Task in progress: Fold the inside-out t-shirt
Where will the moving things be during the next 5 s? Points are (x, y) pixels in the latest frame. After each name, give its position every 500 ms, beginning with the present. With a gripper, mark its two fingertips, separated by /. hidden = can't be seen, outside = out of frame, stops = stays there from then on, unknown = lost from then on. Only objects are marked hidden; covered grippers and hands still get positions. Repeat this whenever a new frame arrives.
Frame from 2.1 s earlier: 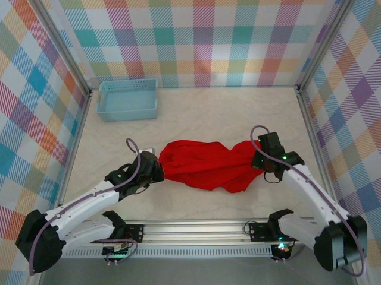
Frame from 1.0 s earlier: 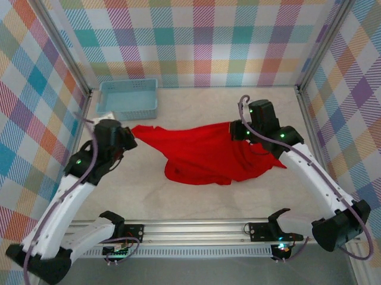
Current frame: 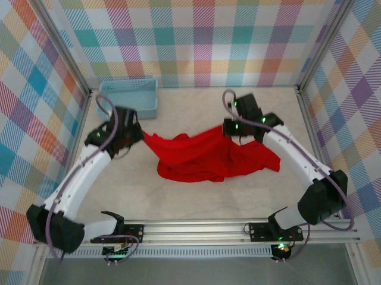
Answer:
red t-shirt: (214, 155) (203, 144) (193, 133) (202, 144) (205, 147) (205, 147) (204, 147) stops
robot's left gripper: (135, 133)/(135, 133) (93, 30)/(93, 30) (162, 125)/(162, 125) (191, 183)/(199, 186) (146, 143)/(160, 139) (147, 140)/(156, 138) (150, 143)/(151, 143) (147, 141)/(147, 141) (149, 149)/(153, 148) (144, 154)/(152, 151) (143, 159)/(152, 157)
robot's right gripper: (226, 128)/(226, 128) (239, 33)/(240, 33) (238, 111)/(239, 111) (259, 150)/(261, 151) (262, 145)/(268, 149) (235, 170)/(245, 172) (226, 177)/(236, 180) (244, 162)/(249, 165) (234, 159)/(245, 162) (234, 182)/(243, 183) (232, 178)/(239, 178)

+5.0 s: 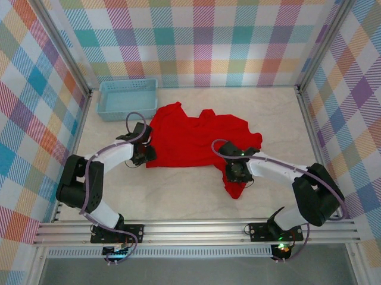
robot's left gripper: (143, 160)/(152, 157) (145, 161)/(152, 160) (149, 160)/(151, 160) (144, 150)/(144, 150) (138, 149)/(138, 149) (141, 151)/(141, 151) stops
robot's right gripper: (232, 178)/(239, 178) (241, 172)/(241, 172) (245, 170)/(245, 170) (263, 163)/(264, 163) (272, 135)/(272, 136) (245, 129)/(248, 129) (248, 129)/(253, 129) (247, 134)/(250, 134) (247, 136)/(250, 136) (248, 136)/(251, 136) (245, 137)/(249, 138)

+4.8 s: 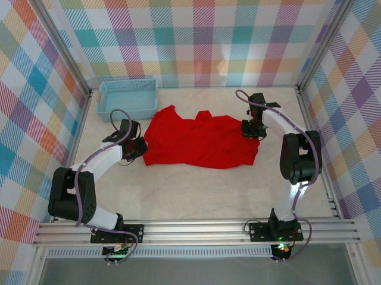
red t-shirt: (201, 141) (201, 139) (207, 133) (215, 129) (221, 129) (231, 137) (236, 156) (218, 173) (220, 174) (220, 174) (219, 166)
robot's left gripper: (141, 150)/(141, 150) (141, 151)/(141, 151) (137, 126)/(137, 125) (149, 133)/(149, 133) (128, 101)/(128, 101) (111, 95)/(111, 95) (130, 98)/(130, 98) (155, 130)/(156, 129) (158, 141)/(168, 138) (158, 144)/(162, 143) (156, 128)/(156, 128)
robot's right gripper: (246, 136)/(249, 137) (248, 139)/(248, 139) (288, 95)/(288, 95) (292, 103)/(293, 103) (326, 83)/(327, 83) (367, 79)/(368, 79) (357, 70)/(358, 71) (282, 114)/(282, 114) (274, 118)/(275, 118) (275, 118)/(275, 118) (297, 112)/(297, 112)

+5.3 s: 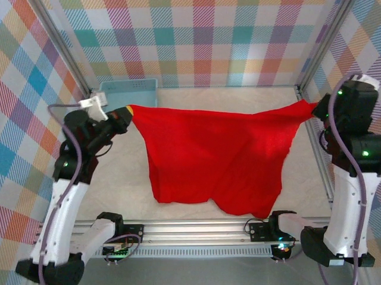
red t-shirt: (219, 154) (233, 159) (231, 170) (216, 170) (219, 150) (219, 153) (219, 151) (220, 141) (221, 130) stops
robot's left gripper: (130, 108)/(130, 108) (98, 121)/(98, 121) (115, 106)/(115, 106) (159, 117)/(159, 117) (161, 94)/(166, 92) (156, 113)/(169, 109) (161, 159)/(172, 157) (168, 144)/(176, 142) (164, 150)/(181, 152) (164, 163)/(176, 165) (166, 166)/(178, 170)
robot's right gripper: (337, 100)/(338, 100) outside (368, 84)/(369, 84) (286, 93)/(286, 93) (272, 74)/(279, 75) (261, 105)/(278, 110) (248, 159)/(262, 166) (245, 133)/(257, 141) (258, 129)/(272, 138) (255, 152)/(269, 162) (255, 151)/(269, 161)

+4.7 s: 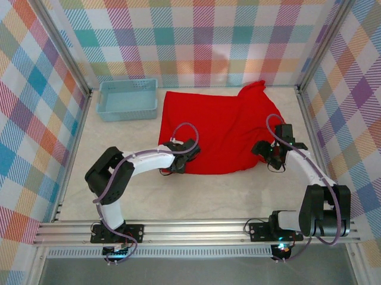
robot's left gripper: (164, 163)/(177, 166) (165, 166)/(175, 169) (166, 168)/(176, 171) (169, 168)/(174, 170) (173, 166)/(173, 166) (173, 160)/(173, 160) (162, 157)/(162, 157) (160, 149)/(160, 149) (152, 142)/(160, 140) (153, 143)/(163, 140) (154, 143)/(164, 140)
robot's right gripper: (255, 151)/(269, 161) (255, 151)/(269, 161) (257, 150)/(272, 160) (258, 150)/(272, 160) (264, 158)/(276, 166) (265, 156)/(266, 157) (289, 146)/(290, 146) (285, 132)/(285, 133) (269, 127)/(281, 133) (271, 150)/(282, 157) (275, 153)/(275, 154)

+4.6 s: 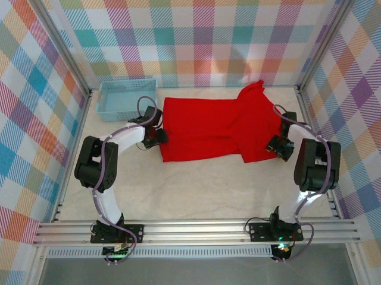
red t-shirt: (224, 126) (224, 126) (224, 126) (226, 126) (227, 125) (229, 127) (230, 128) (230, 129) (230, 129) (232, 127) (233, 125)
robot's left gripper: (153, 143)/(164, 140) (154, 143)/(165, 140) (157, 139)/(164, 138) (157, 143)/(158, 143) (155, 135)/(155, 135) (162, 128)/(162, 128) (156, 142)/(163, 140) (164, 146)/(173, 144) (167, 146)/(168, 146) (163, 136)/(164, 136) (158, 142)/(158, 142)
robot's right gripper: (270, 151)/(281, 158) (277, 153)/(277, 153) (280, 148)/(280, 149) (286, 144)/(286, 145) (300, 134)/(301, 135) (314, 132)/(314, 133) (301, 137)/(301, 138) (300, 136)/(300, 136) (301, 136)/(301, 137) (321, 127)/(322, 127) (319, 131)/(320, 131)

